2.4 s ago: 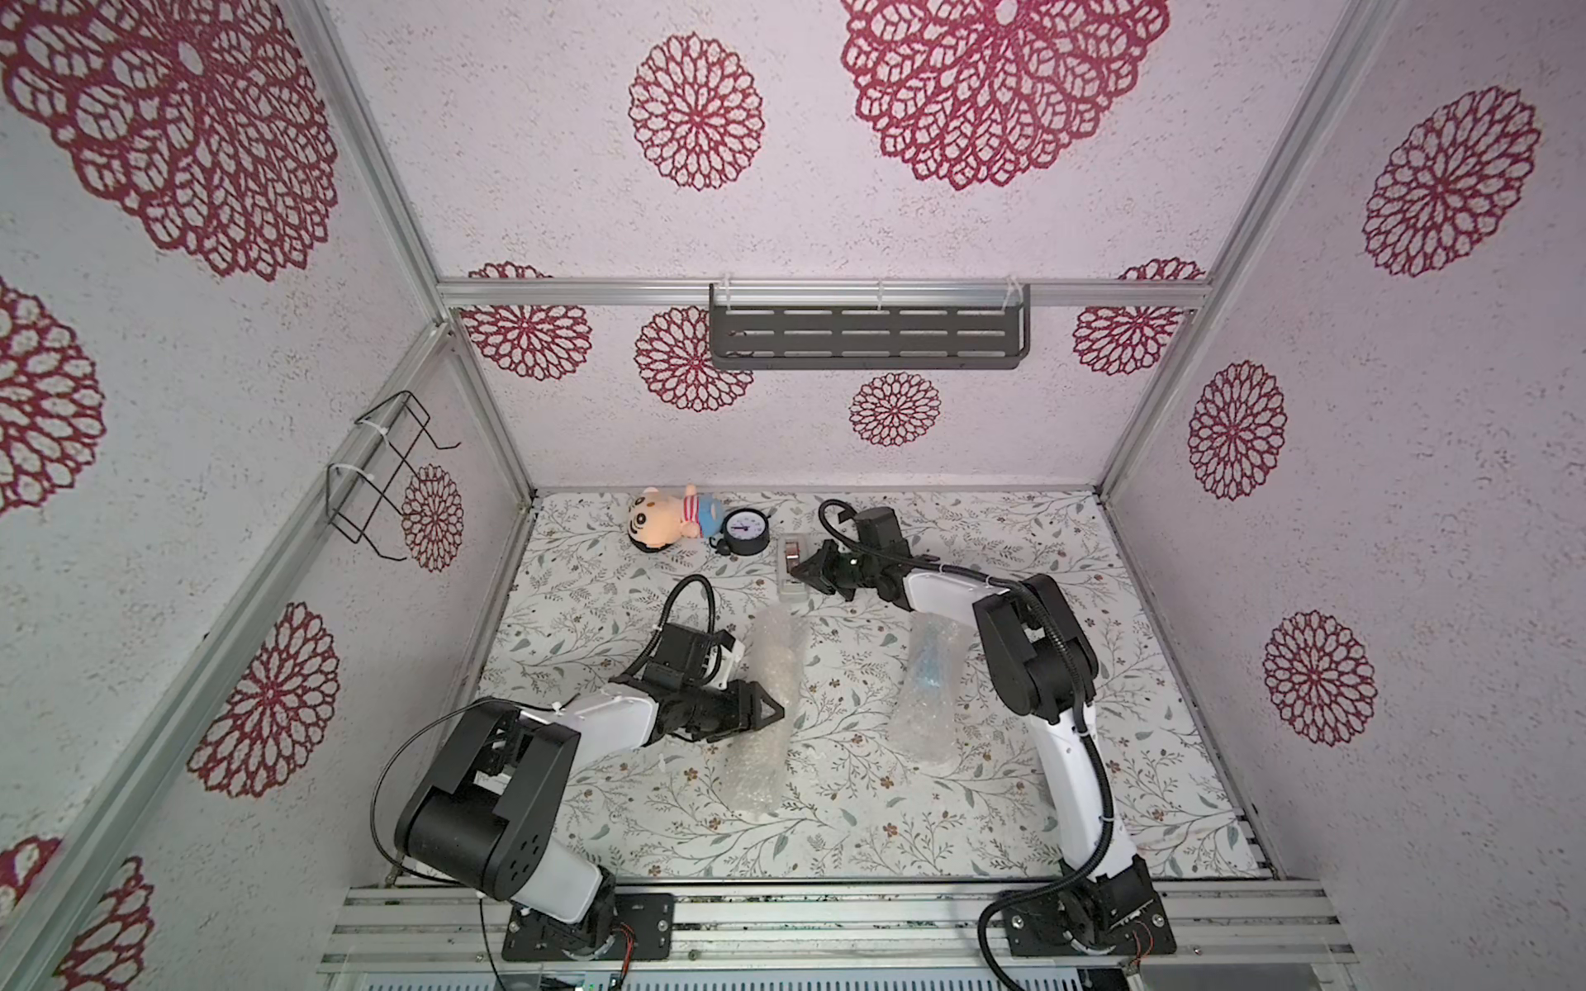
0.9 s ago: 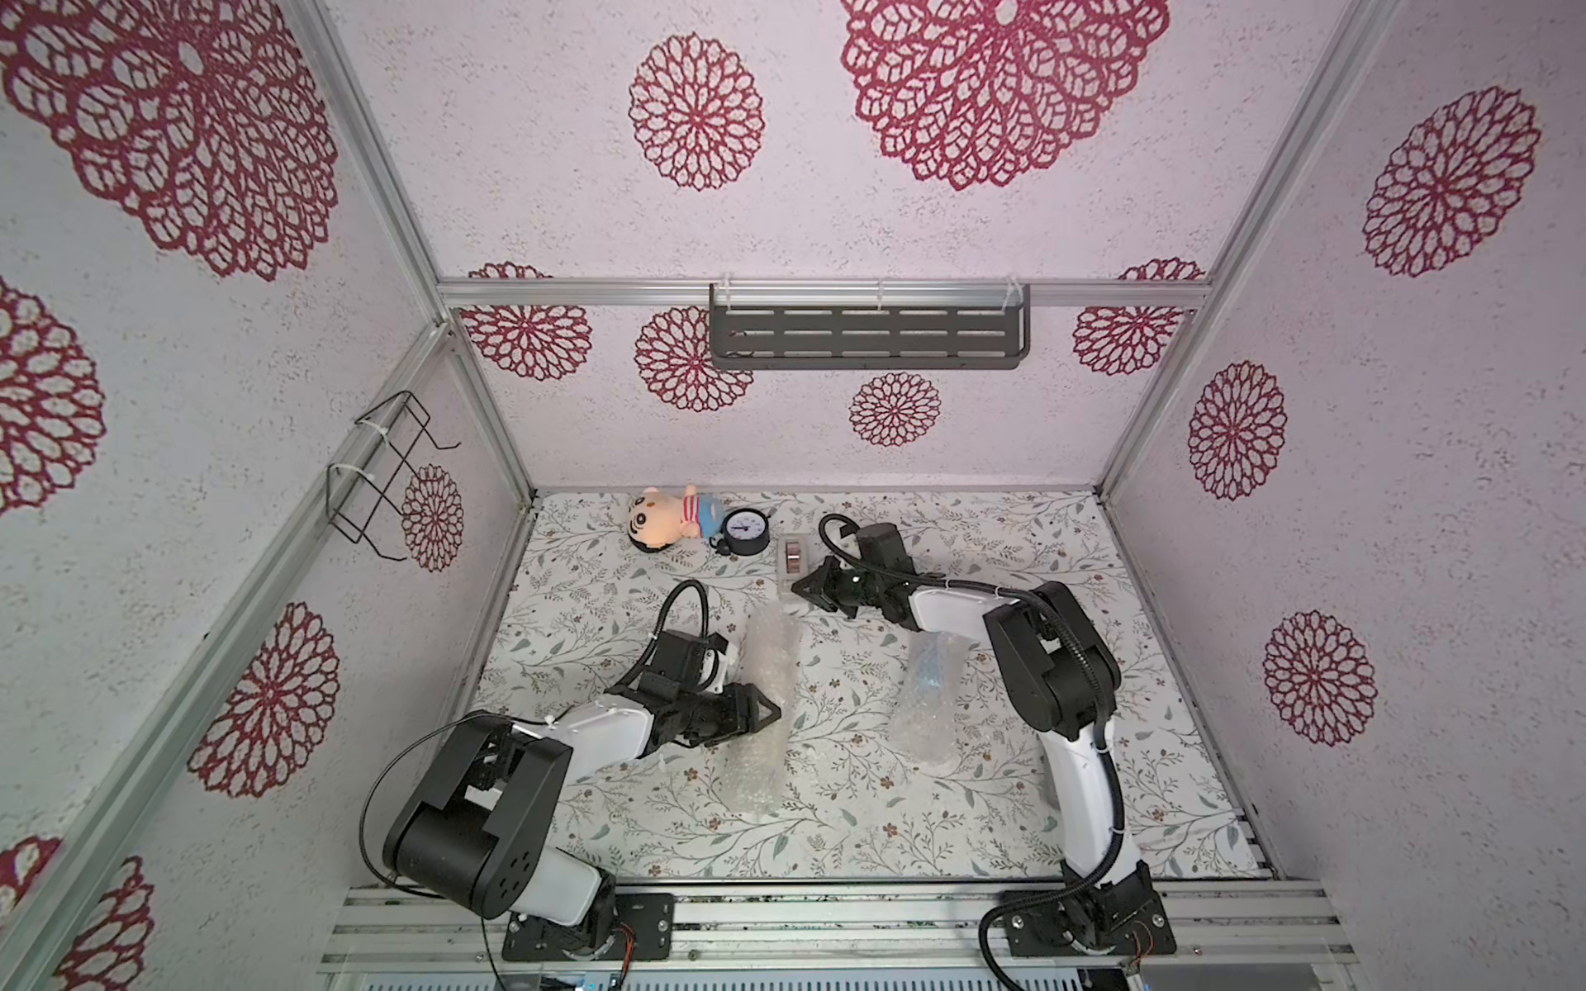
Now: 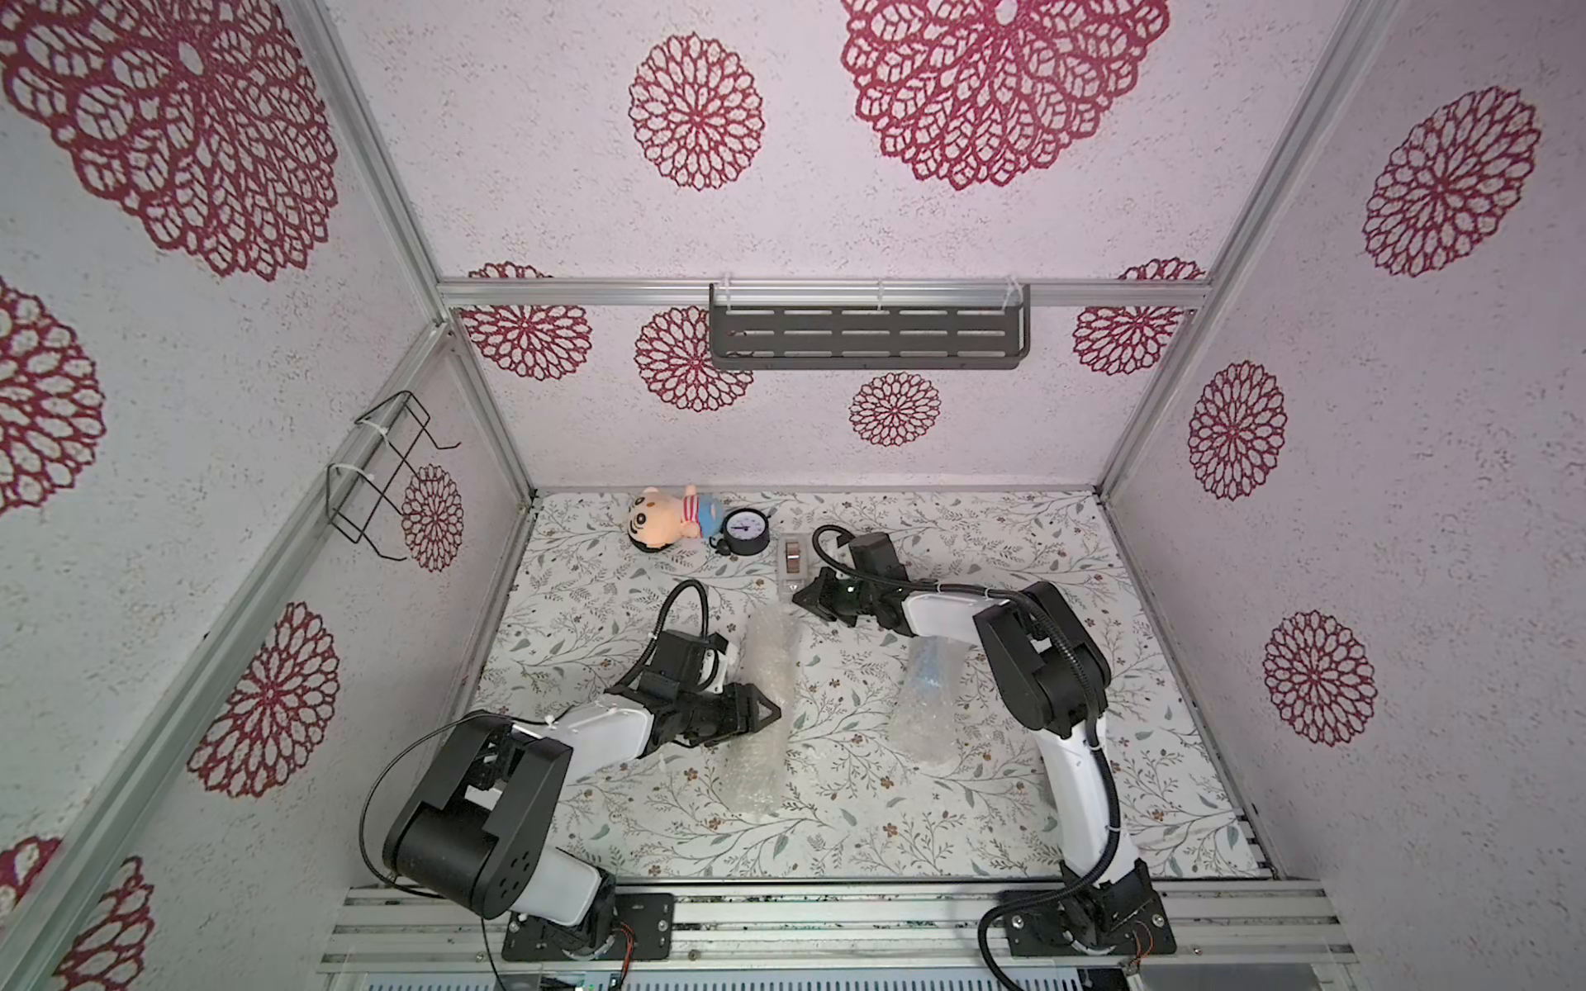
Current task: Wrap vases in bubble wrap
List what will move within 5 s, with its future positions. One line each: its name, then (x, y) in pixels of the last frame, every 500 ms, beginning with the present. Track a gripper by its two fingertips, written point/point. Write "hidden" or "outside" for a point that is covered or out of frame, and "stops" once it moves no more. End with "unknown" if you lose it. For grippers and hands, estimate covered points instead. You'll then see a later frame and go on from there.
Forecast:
robot's right gripper: (793, 599)/(794, 599) (794, 598)/(796, 599) (815, 609)/(816, 609) (814, 621)/(815, 621) (799, 677)/(800, 677) (801, 697)/(802, 697) stops

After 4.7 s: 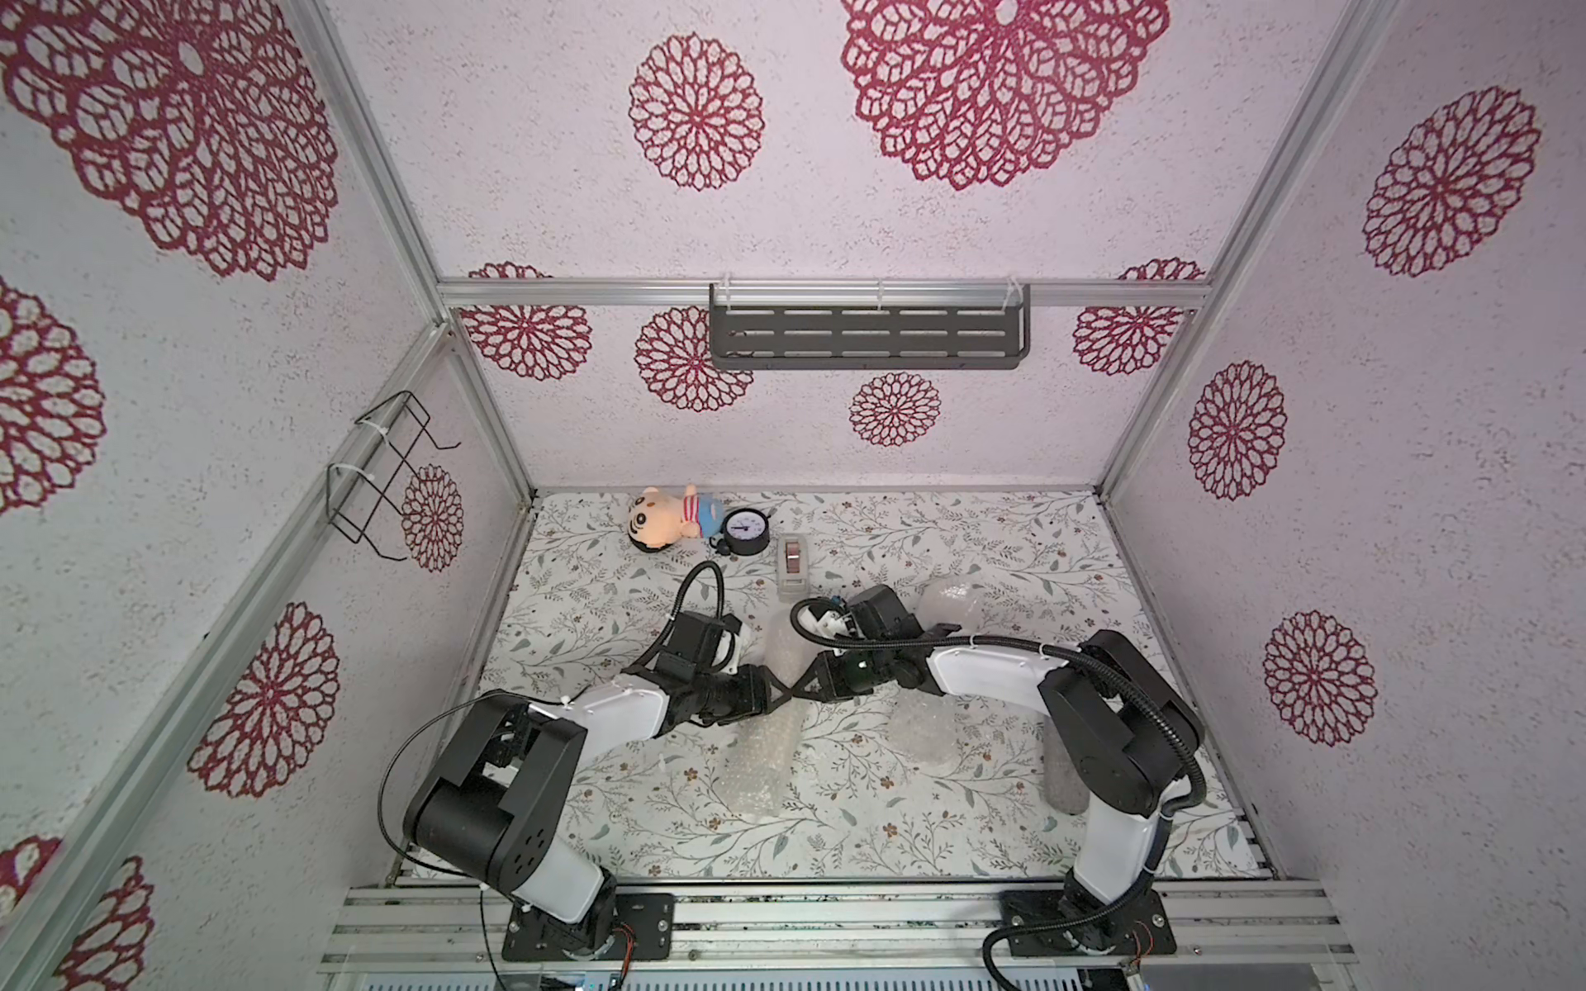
robot's left gripper: (760, 703)/(787, 695) (759, 703)/(785, 695) (759, 702)/(785, 695) (758, 702)/(784, 695) (758, 702)/(784, 695) (755, 683)/(794, 673) (760, 679)/(794, 671) (763, 683)/(785, 679) (762, 683)/(786, 679) (739, 670)/(785, 663) (576, 610)/(634, 579)
robot's right gripper: (793, 693)/(795, 693) (795, 695)/(804, 695) (802, 690)/(805, 690) (801, 699)/(802, 699) (798, 702)/(799, 702) (797, 703)/(799, 703) (798, 703)/(800, 703) (800, 704)/(802, 704) (800, 705)/(801, 705) (808, 674)/(824, 670) (1012, 574)/(1078, 594)

